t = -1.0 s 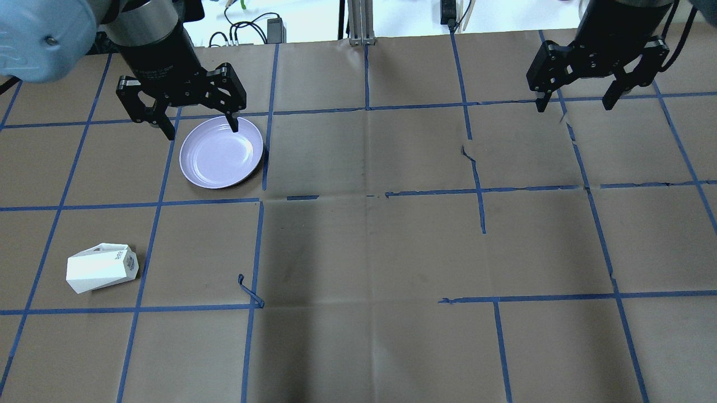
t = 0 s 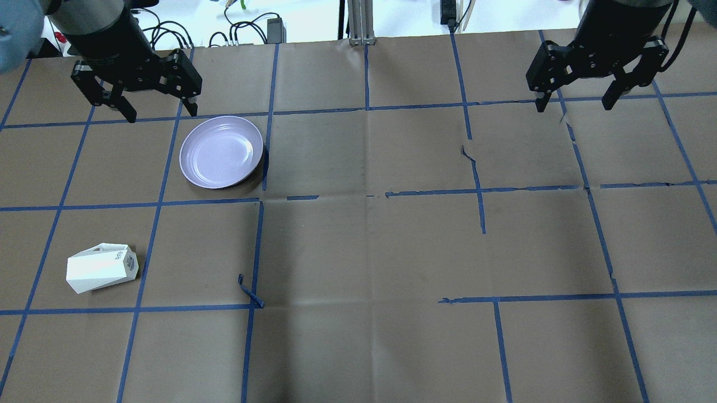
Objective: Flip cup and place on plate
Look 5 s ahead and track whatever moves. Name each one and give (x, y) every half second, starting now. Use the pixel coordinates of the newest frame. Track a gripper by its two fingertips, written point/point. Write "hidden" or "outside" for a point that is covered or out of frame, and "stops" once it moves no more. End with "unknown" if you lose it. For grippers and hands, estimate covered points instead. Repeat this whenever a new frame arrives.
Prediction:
white faceted cup: (102, 268) (102, 268) (102, 268) (102, 268) (102, 268) (102, 268) (102, 268) (102, 268) (102, 268) (88, 258) (58, 233)
robot's left gripper: (138, 118)/(195, 112) (43, 129)/(95, 129) outside outside outside (8, 258)/(6, 251) (60, 267)/(46, 261) (84, 268)/(63, 262) (88, 266)/(78, 264) (76, 259)/(74, 258) (30, 233)/(28, 232)

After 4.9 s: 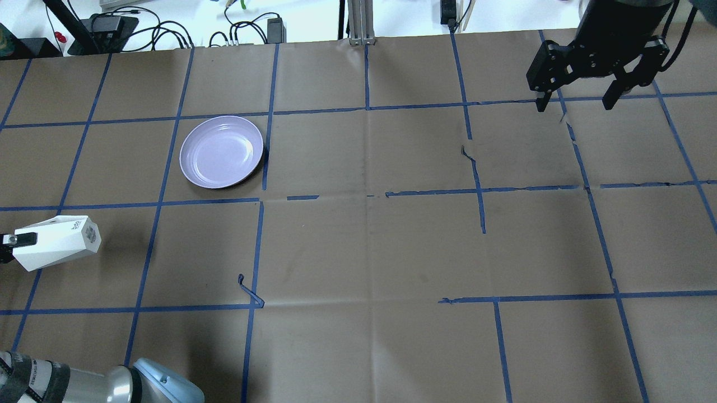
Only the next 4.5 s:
white faceted cup: (57, 242) (60, 203) (95, 166) (137, 139) (168, 128) (196, 140) (207, 160) (209, 161) (210, 158) (211, 156)
robot's left gripper: (40, 239)/(39, 238) (29, 201)/(28, 200) (89, 152)/(90, 150) (149, 128)/(151, 127) (183, 114)/(185, 114) (211, 131)/(213, 131) (223, 155)/(224, 155) (220, 154)/(225, 154) (197, 140)/(228, 142) (193, 136)/(242, 135)

